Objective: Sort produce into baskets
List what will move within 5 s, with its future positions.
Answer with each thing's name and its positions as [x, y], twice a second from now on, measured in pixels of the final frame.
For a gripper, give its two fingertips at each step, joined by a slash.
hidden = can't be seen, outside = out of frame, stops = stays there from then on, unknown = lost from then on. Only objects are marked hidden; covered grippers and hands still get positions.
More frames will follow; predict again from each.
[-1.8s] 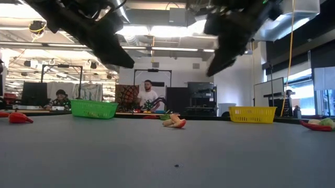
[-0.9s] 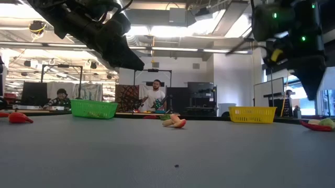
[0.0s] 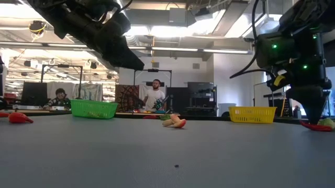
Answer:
white garlic bulb: [315, 123] [315, 123] [232, 94] [200, 77] [169, 60] [168, 56] [171, 69] [181, 110] [194, 124] [193, 124] [189, 122]
robot's left gripper: [143, 69]/[144, 66] [143, 69]/[143, 66] [143, 68]/[145, 64] [159, 62]/[161, 54] [158, 68]/[162, 56] [158, 65]/[161, 53] [161, 56]/[163, 46] [162, 53]/[162, 52] [155, 68]/[155, 66] [152, 74]/[153, 68] [152, 74]/[153, 68]
robot's right gripper: [318, 125]/[320, 123] [310, 122]/[311, 122] [230, 89]/[230, 89] [180, 61]/[180, 61] [172, 58]/[172, 58] [174, 60]/[174, 60] [167, 50]/[167, 50] [161, 44]/[161, 44] [186, 86]/[184, 89] [196, 125]/[195, 126] [195, 129]/[195, 129]

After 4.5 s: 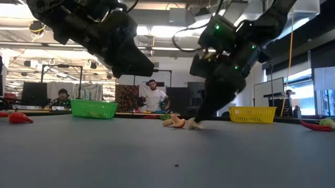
white garlic bulb: [193, 124] [189, 122] [185, 104] [179, 85] [167, 67] [163, 61] [162, 59] [160, 54] [155, 57] [131, 72] [107, 86]
robot's left gripper: [152, 74]/[153, 68] [152, 74]/[153, 68] [153, 72]/[155, 65] [156, 68]/[159, 58] [161, 58]/[164, 46] [161, 57]/[164, 45] [161, 57]/[164, 46] [162, 55]/[164, 48] [159, 58]/[160, 55] [123, 80]/[125, 79] [104, 89]/[106, 89]
robot's right gripper: [196, 123]/[195, 124] [195, 129]/[195, 129] [189, 104]/[189, 104] [181, 90]/[181, 90] [167, 69]/[167, 69] [164, 64]/[164, 64] [163, 63]/[164, 63] [159, 54]/[159, 54] [165, 58]/[166, 60] [188, 77]/[190, 77] [184, 87]/[189, 86]

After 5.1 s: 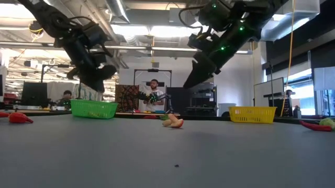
white garlic bulb: [101, 90] [98, 100] [95, 109] [94, 113] stops
red-capped mushroom: [176, 122] [176, 122] [176, 122] [176, 122] [176, 122] [176, 122] [176, 122] [174, 122] [174, 116] [171, 109] [161, 96]
robot's left gripper: [101, 92]/[103, 92] [97, 99]/[100, 99] [94, 99]/[101, 100] [100, 86]/[107, 85] [112, 78]/[118, 74] [116, 70]/[122, 64] [118, 63]/[123, 55] [116, 60]/[121, 51] [122, 70]/[127, 62] [133, 79]/[139, 71] [140, 82]/[146, 73]
robot's right gripper: [184, 88]/[189, 87] [185, 88]/[189, 87] [184, 87]/[188, 87] [181, 85]/[186, 85] [177, 80]/[183, 82] [182, 89]/[187, 92] [178, 102]/[178, 105] [177, 125]/[178, 124] [179, 123]/[179, 123] [175, 111]/[175, 110] [163, 96]/[163, 96]

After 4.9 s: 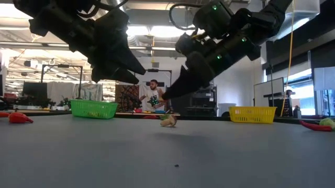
red-capped mushroom: [162, 96] [160, 95] [160, 94] [160, 94] [160, 94] [158, 91] [156, 87] [154, 87] [145, 85] [129, 82] [115, 85]
robot's left gripper: [139, 82]/[145, 74] [142, 78]/[148, 69] [146, 81]/[153, 73] [150, 84]/[157, 76] [152, 86]/[159, 78] [153, 86]/[160, 80] [156, 87]/[157, 86] [156, 88]/[156, 88] [141, 87]/[141, 87] [130, 77]/[131, 77] [107, 89]/[108, 89]
robot's right gripper: [164, 97]/[164, 97] [163, 96]/[163, 96] [163, 96]/[163, 96] [163, 95]/[163, 96] [163, 96]/[163, 96] [161, 93]/[161, 94] [157, 87]/[158, 88] [157, 86]/[159, 89] [164, 81]/[169, 87] [179, 99]/[182, 103] [178, 100]/[183, 102]

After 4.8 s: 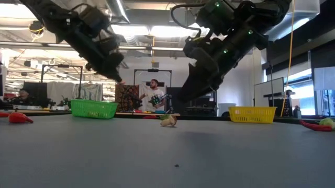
red-capped mushroom: [120, 81] [108, 90] [95, 99] [88, 107] [88, 112] stops
brown-capped mushroom: [169, 121] [169, 121] [169, 121] [169, 121] [169, 121] [169, 121] [169, 121] [169, 121] [169, 121] [169, 121] [180, 121]
robot's left gripper: [120, 81]/[120, 81] [93, 96]/[94, 96] [84, 102]/[85, 102] [86, 100]/[89, 100] [102, 91]/[106, 91] [136, 81]/[136, 78] [160, 107]/[159, 104] [164, 126]/[163, 126] [163, 122]/[163, 122] [164, 109]/[165, 108] [168, 113]/[170, 113]
robot's right gripper: [178, 99]/[183, 102] [179, 101]/[183, 102] [179, 102]/[183, 102] [181, 104]/[185, 103] [181, 103]/[184, 103] [179, 101]/[183, 102] [179, 102]/[183, 102] [178, 101]/[182, 101] [175, 98]/[180, 99] [181, 96]/[186, 99] [193, 105]/[198, 107]

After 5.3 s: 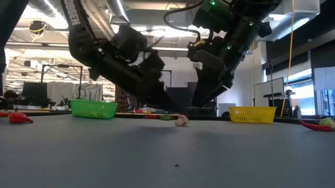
brown-capped mushroom: [182, 121] [184, 121] [178, 112] [153, 74] [121, 77] [107, 89] [98, 102] [98, 112] stops
robot's left gripper: [176, 111]/[179, 110] [182, 126]/[184, 126] [176, 116]/[176, 116] [151, 77]/[151, 77] [119, 79]/[119, 79] [99, 92]/[100, 92] [92, 95]/[97, 96] [101, 82]/[107, 81] [93, 73]/[97, 70] [56, 75]/[59, 71] [33, 91]/[34, 93]
robot's right gripper: [194, 105]/[199, 107] [194, 106]/[200, 107] [195, 106]/[201, 108] [194, 105]/[198, 104] [176, 92]/[180, 91] [174, 95]/[178, 93] [174, 96]/[178, 93] [175, 96]/[178, 94] [175, 96]/[178, 94] [179, 101]/[180, 99] [179, 101]/[181, 100]

